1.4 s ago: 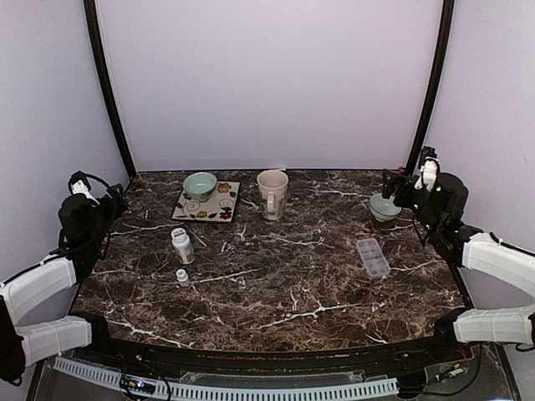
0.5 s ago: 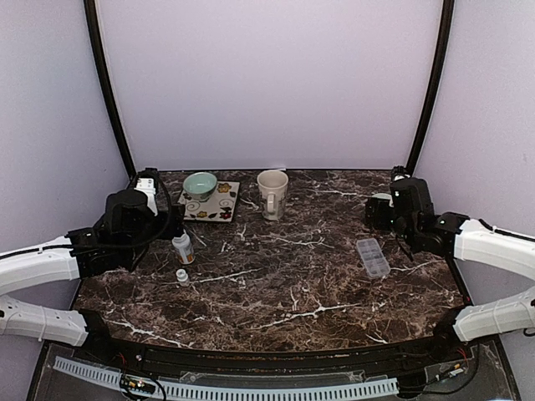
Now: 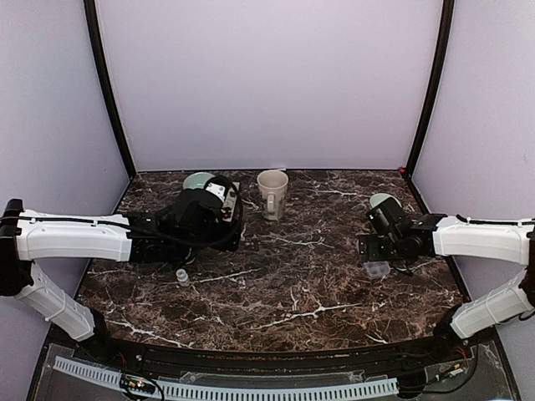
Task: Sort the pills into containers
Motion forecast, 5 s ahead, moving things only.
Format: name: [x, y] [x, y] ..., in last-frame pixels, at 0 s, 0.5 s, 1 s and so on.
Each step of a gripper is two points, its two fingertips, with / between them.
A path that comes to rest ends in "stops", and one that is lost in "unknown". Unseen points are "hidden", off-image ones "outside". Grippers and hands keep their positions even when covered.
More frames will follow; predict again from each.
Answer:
clear plastic pill organizer: [373, 257] [373, 257] [373, 257] [369, 256] [331, 248] [295, 237] [277, 238] [269, 237] [268, 241] [268, 239] [267, 236]
robot's left gripper: [210, 214]/[241, 224] [230, 225]/[259, 236] [237, 228]/[265, 240] [238, 234]/[270, 244] [254, 235]/[279, 237] [261, 246]/[280, 242] [259, 242]/[270, 237] [260, 237]/[264, 235] [259, 240]/[262, 238] [260, 235]/[262, 234] [261, 229]/[260, 229]
robot's right gripper: [362, 248]/[394, 247] [362, 257]/[392, 256] [362, 266]/[390, 264] [361, 266]/[382, 266] [324, 263]/[347, 259] [287, 255]/[310, 250] [269, 257]/[293, 252] [261, 257]/[285, 251] [258, 260]/[285, 253] [279, 235]/[306, 227] [290, 226]/[304, 222]

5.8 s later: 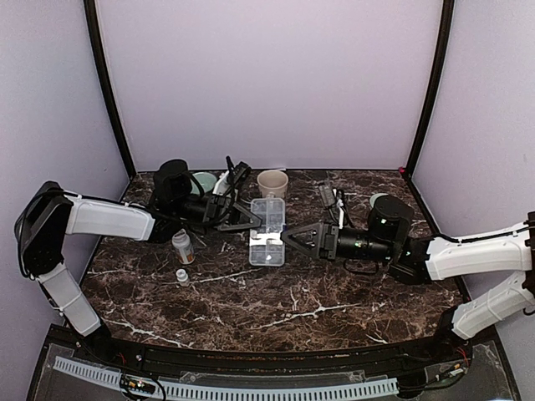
robot's right gripper: [282, 236]/[286, 235] [281, 235]/[282, 235] [283, 235]/[284, 235] [287, 237]/[289, 237] [290, 235]/[292, 235] [293, 232]/[293, 232] [291, 234]/[292, 234] stops

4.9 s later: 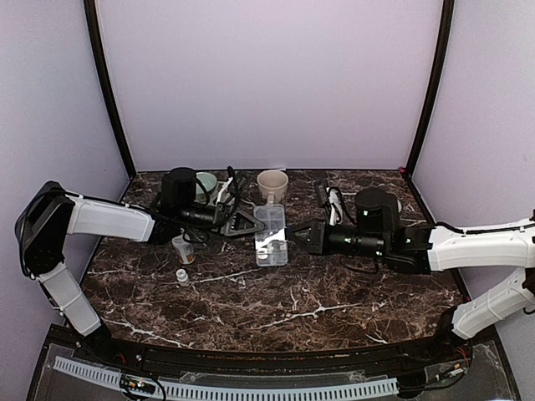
clear plastic pill organizer: [271, 236] [287, 245] [287, 254] [285, 261] [284, 268] [282, 271] [278, 269] stops
robot's left gripper: [263, 229]/[262, 227] [254, 227]/[259, 226] [245, 237]/[258, 240] [240, 263]/[257, 275] [246, 263]/[264, 277] [256, 261]/[274, 276] [264, 261]/[273, 268] [265, 259]/[271, 264] stops
robot's right gripper: [287, 233]/[288, 233] [290, 240]/[292, 240] [294, 246]/[296, 247] [282, 243]/[284, 243] [280, 251]/[282, 251] [277, 255]/[278, 255] [279, 256]/[280, 257] [278, 253]/[279, 254] [277, 251]/[279, 252] [276, 251]/[281, 254] [271, 250]/[279, 254]

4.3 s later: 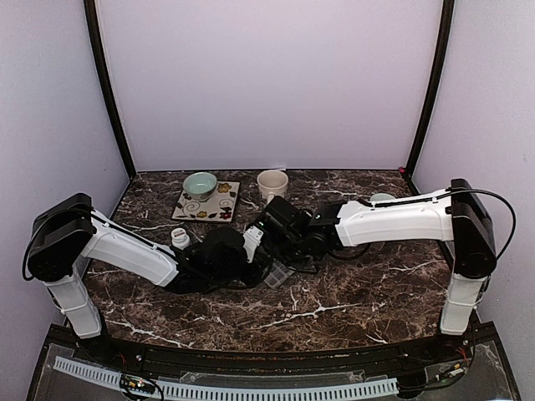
clear plastic pill organizer: [280, 267] [279, 267] [278, 267] [278, 272] [282, 280] [285, 282] [287, 285] [282, 288] [281, 282] [283, 275] [291, 264]
robot's left gripper: [266, 257]/[269, 260] [267, 259]/[270, 262] [267, 262]/[270, 264] [265, 259]/[267, 262] [268, 265]/[270, 267] [271, 267]/[272, 269] [278, 266]/[279, 268] [274, 268]/[275, 273] [258, 247]/[269, 266] [245, 231]/[260, 246] [235, 226]/[253, 241]
robot's right gripper: [276, 250]/[280, 253] [272, 252]/[279, 256] [286, 258]/[294, 260] [294, 256]/[303, 257] [296, 254]/[305, 254] [303, 265]/[321, 262] [298, 269]/[313, 261] [304, 275]/[306, 274] [302, 272]/[303, 272] [309, 271]/[310, 270] [316, 260]/[318, 260]

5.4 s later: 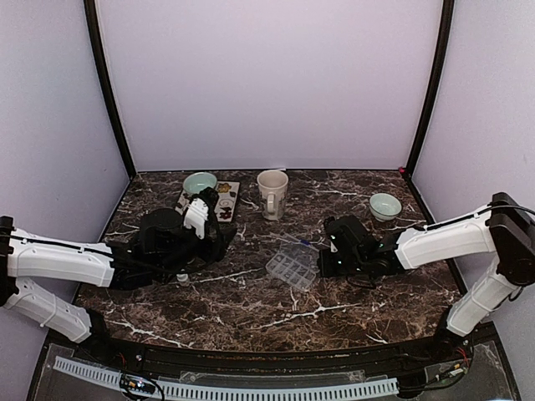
robot's left gripper: [214, 217]/[235, 229] [191, 197]/[224, 213] [175, 188]/[207, 199] [155, 183]/[191, 190] [133, 204]/[167, 201] [119, 217]/[145, 207] [123, 229]/[145, 218] [137, 238]/[154, 226] [150, 242]/[162, 230] [158, 245]/[168, 233] [160, 246]/[170, 234]
robot's right gripper: [319, 262]/[324, 261] [313, 255]/[329, 254] [312, 243]/[335, 239] [286, 175]/[320, 163] [212, 193]/[240, 173] [183, 220]/[207, 197] [174, 240]/[197, 217] [169, 240]/[191, 216] [170, 242]/[191, 218] [174, 243]/[192, 223] [178, 237]/[185, 229]

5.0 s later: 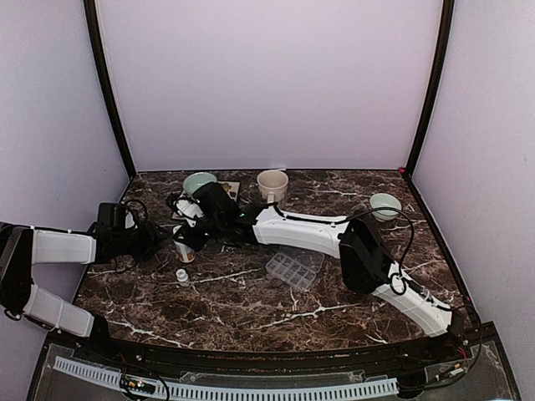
white pill bottle with orange label: [184, 245] [189, 246] [191, 219] [223, 220] [223, 229] [227, 234] stops
robot's left gripper: [160, 245]/[170, 233] [158, 246]/[169, 230] [162, 229]/[172, 210] [187, 225]/[190, 214] [209, 234]/[204, 231] [223, 237]/[218, 240] [227, 243]/[225, 247] [228, 244]/[226, 248] stops
robot's right gripper: [178, 236]/[184, 230] [181, 239]/[189, 231] [188, 206]/[198, 200] [227, 205]/[239, 204] [229, 211]/[239, 211] [231, 215]/[240, 217] [231, 214]/[239, 216] [231, 216]/[239, 218] [234, 214]/[244, 215] [238, 217]/[253, 215] [242, 215]/[258, 213]

